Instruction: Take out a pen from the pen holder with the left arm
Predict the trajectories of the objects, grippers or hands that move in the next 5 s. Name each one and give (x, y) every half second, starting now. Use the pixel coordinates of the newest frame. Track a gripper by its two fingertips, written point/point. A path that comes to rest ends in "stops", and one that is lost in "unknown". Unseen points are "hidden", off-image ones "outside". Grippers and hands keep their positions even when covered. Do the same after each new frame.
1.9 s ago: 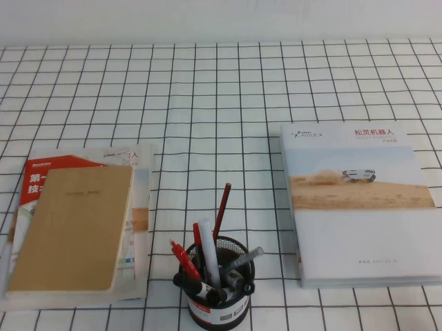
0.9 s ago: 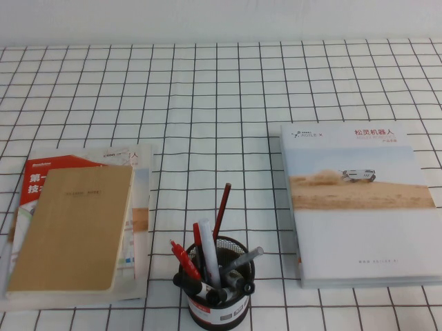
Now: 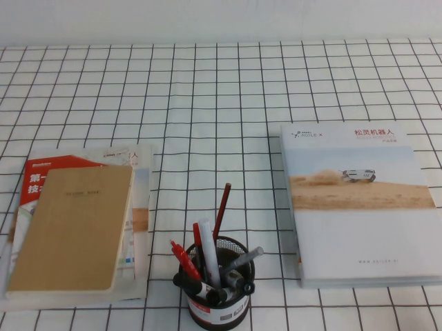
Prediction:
dark red pencil: (215, 237) (215, 237) (215, 237) (215, 237) (215, 237) (215, 237) (215, 237) (213, 236) (210, 226) (209, 200) (182, 159)
black mesh pen holder: (218, 283) (218, 283) (218, 283) (218, 283) (218, 283) (218, 283) (218, 283) (219, 283) (215, 279) (209, 279) (209, 279)
black robot gripper: outside outside outside (181, 183)/(180, 221) (210, 186)/(200, 218) (233, 190)/(216, 218) (235, 191)/(215, 218) (224, 192)/(212, 207) (216, 181)/(208, 190) (213, 147)/(206, 155) (182, 105)/(175, 112)

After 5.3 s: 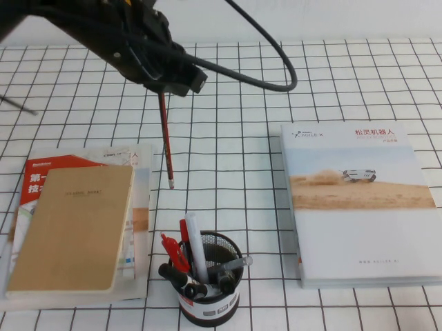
dark red pencil: (166, 134) (182, 157) (182, 159) (184, 160) (183, 158) (194, 161) (204, 165) (210, 168) stops
black robot gripper: (164, 80)/(157, 86) (178, 111)/(171, 117) (181, 114)/(173, 121) (185, 114)/(177, 120) (186, 104)/(175, 110) (198, 94)/(174, 105) (193, 77)/(168, 88) outside outside outside outside

